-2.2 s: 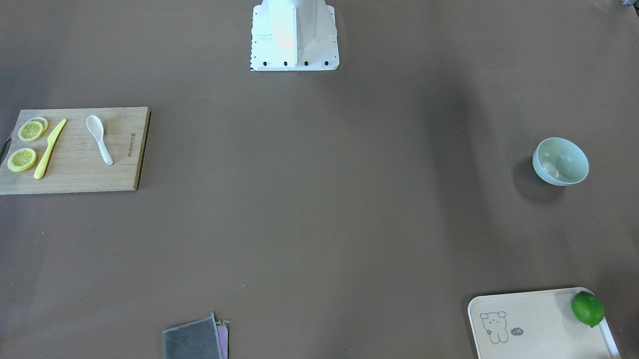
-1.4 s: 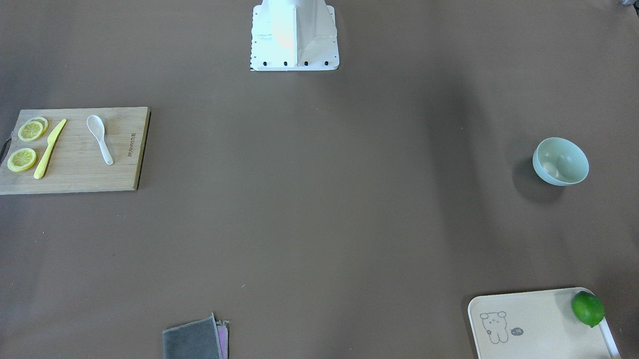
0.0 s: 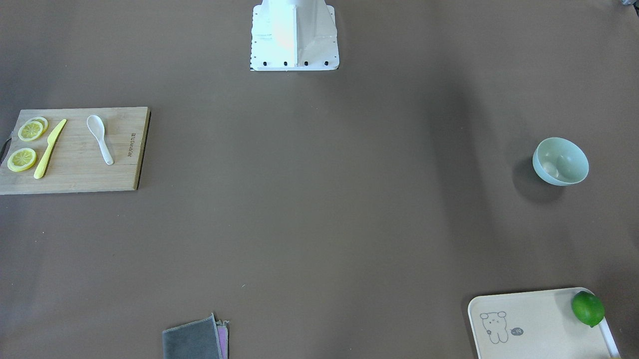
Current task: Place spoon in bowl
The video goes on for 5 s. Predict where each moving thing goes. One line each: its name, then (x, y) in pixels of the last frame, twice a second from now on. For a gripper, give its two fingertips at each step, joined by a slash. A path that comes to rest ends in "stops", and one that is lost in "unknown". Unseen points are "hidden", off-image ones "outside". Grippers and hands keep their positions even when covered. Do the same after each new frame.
pale green bowl: (561, 162) (561, 162) (561, 162) (561, 162) (561, 162) (561, 162) (561, 162) (556, 159) (546, 157) (473, 166) (399, 175)
robot's left gripper: outside outside outside outside outside/(610, 166) (620, 178)/(587, 167) (599, 175)/(570, 164) (585, 171)/(570, 165) (566, 166)/(565, 166) (545, 180)/(544, 180) (473, 200)/(472, 200)

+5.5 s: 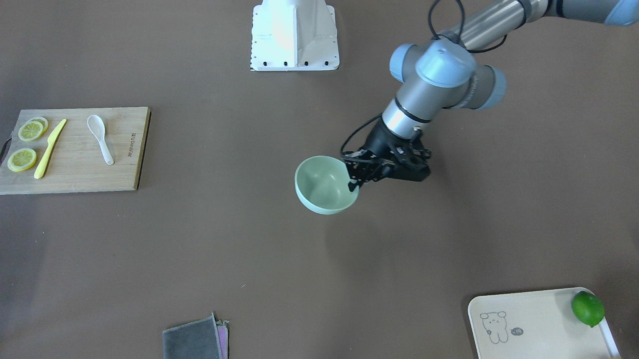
pale green bowl: (326, 184) (303, 177) (290, 172) (295, 173) (300, 174) stops
white spoon: (99, 138) (99, 138) (99, 138) (99, 138) (99, 138) (99, 138) (99, 138) (99, 138) (99, 138) (99, 138) (123, 138)
robot's left gripper: (354, 188)/(352, 188) (310, 173)/(309, 173) (321, 174)/(319, 174) (330, 174)/(328, 173) (347, 165)/(317, 160) (382, 156)/(342, 147) (399, 160)/(358, 151) (404, 161)/(364, 153) stops
robot's right gripper: outside outside outside outside outside (54, 144)/(11, 155) (101, 145)/(64, 161) (118, 146)/(85, 162) (116, 145)/(88, 159) (109, 150)/(101, 154) (108, 143)/(102, 146)

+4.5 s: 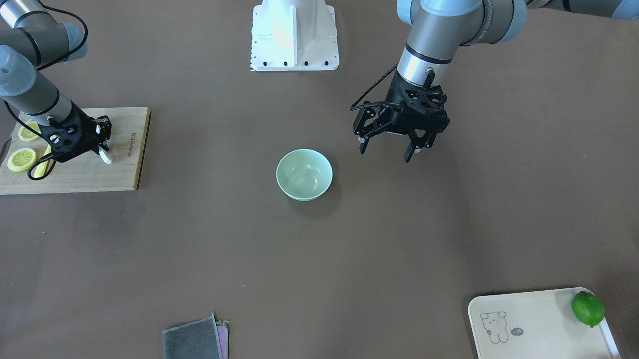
white spoon: (99, 138) (124, 138) (150, 138) (190, 147) (245, 162) (297, 176) (300, 174) (304, 174) (305, 185) stops
robot's left gripper: (404, 159)/(364, 152) (405, 160)/(365, 152) (444, 168)/(403, 159) (561, 177)/(515, 166) (619, 183)/(572, 172) (623, 186)/(577, 177) (624, 187)/(578, 179) (624, 188)/(578, 179) (624, 190)/(579, 182) (623, 192)/(578, 184) (627, 198)/(580, 186)
robot's right gripper: (109, 150)/(102, 153) (108, 143)/(102, 146) (138, 147)/(131, 150) (212, 164)/(204, 166) (282, 194)/(275, 195) (304, 185)/(297, 187) (309, 181)/(302, 182) (310, 181)/(303, 182) (312, 183)/(302, 186) (319, 183)/(286, 192) (223, 191)/(182, 201)

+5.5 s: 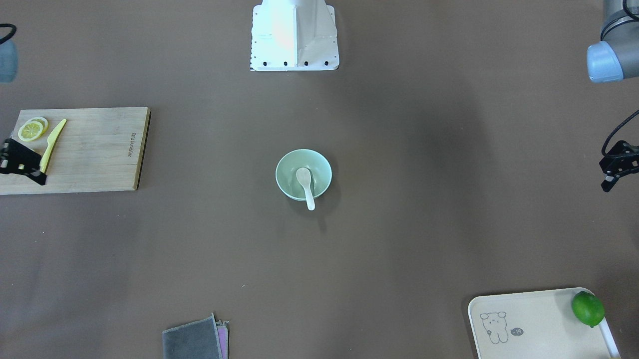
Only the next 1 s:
robot's left gripper: outside/(607, 190) outside outside
robot's right gripper: (46, 182)/outside outside outside

